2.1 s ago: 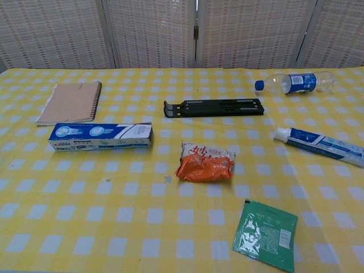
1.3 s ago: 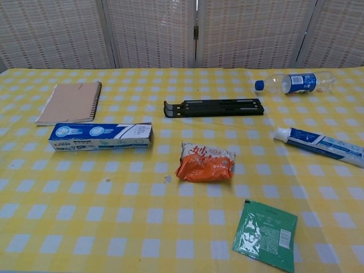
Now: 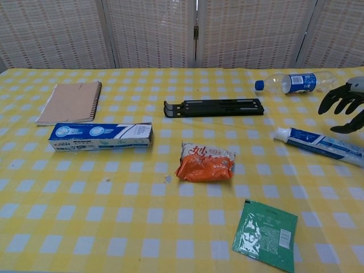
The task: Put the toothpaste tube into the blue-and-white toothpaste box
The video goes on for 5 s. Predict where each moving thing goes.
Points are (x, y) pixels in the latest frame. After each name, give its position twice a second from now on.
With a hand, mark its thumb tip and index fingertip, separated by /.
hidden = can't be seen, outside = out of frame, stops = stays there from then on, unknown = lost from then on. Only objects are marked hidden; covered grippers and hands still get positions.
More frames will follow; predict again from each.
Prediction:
toothpaste tube: (322, 146) (322, 146) (322, 146) (320, 147) (320, 147) (320, 147) (321, 147) (321, 135) (322, 112) (333, 83) (339, 66)
right robot hand: (330, 129)/(319, 113) (320, 142)/(312, 125) (313, 144)/(307, 127) (307, 145)/(302, 128) (302, 143)/(297, 125) (298, 146)/(291, 127) (299, 145)/(293, 129) (305, 127)/(303, 111) (315, 99)/(319, 79) (333, 69)/(344, 48) (341, 52)/(354, 32)

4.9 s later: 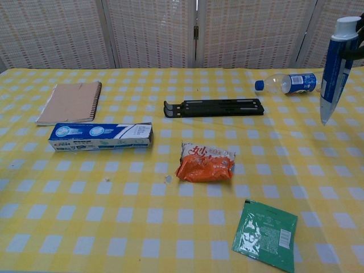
toothpaste tube: (338, 68) (344, 58) (349, 55) (348, 57) (350, 59) (350, 57) (335, 40) (302, 7) (239, 0) (204, 0) (196, 0)
blue-and-white toothpaste box: (101, 136) (101, 136) (101, 136) (101, 136) (100, 137) (98, 138) (99, 126) (105, 100) (122, 84) (135, 85) (132, 81)
left robot hand: outside (16, 162)/(56, 102) (61, 149)/(93, 96) (87, 151)/(115, 107) (99, 151)/(120, 118) (104, 149)/(118, 122) (106, 135)/(115, 105) (110, 108)/(115, 73) (126, 91)/(127, 57) (139, 91)/(139, 59) (137, 87)/(136, 56)
right robot hand: (340, 54)/(353, 34) (346, 44)/(360, 24) (353, 39)/(363, 20) (349, 44)/(363, 24) (353, 45)/(363, 26) (354, 42)/(363, 24) (353, 39)/(363, 20) outside outside outside outside

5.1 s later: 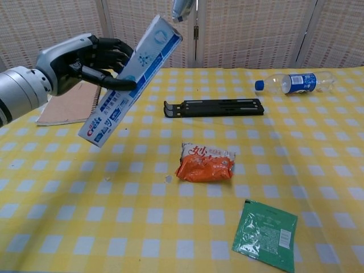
toothpaste tube: (196, 0) (197, 0) (188, 0) (181, 0) (164, 0) hidden hidden hidden hidden hidden hidden
blue-and-white toothpaste box: (131, 80) (131, 76) (134, 78) (135, 69) (128, 55) (133, 54) (136, 51) (117, 30) (115, 35) (95, 119) (78, 149)
left robot hand: (135, 86)/(135, 55) (135, 83)/(135, 50) (139, 84)/(137, 51) (138, 75)/(136, 42) (129, 59)/(125, 27) (133, 59)/(129, 24) (137, 56)/(133, 20) (124, 27)/(117, 2) (121, 36)/(117, 2) (98, 131)/(111, 96) (78, 160)/(96, 131)
right robot hand: outside outside outside outside outside outside outside outside outside (321, 18)/(336, 0) (355, 43)/(363, 0)

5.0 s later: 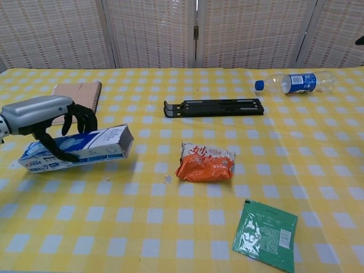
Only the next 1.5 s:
left robot hand: (78, 160)/(96, 131) (67, 153)/(96, 103) (52, 135)/(81, 70) outside

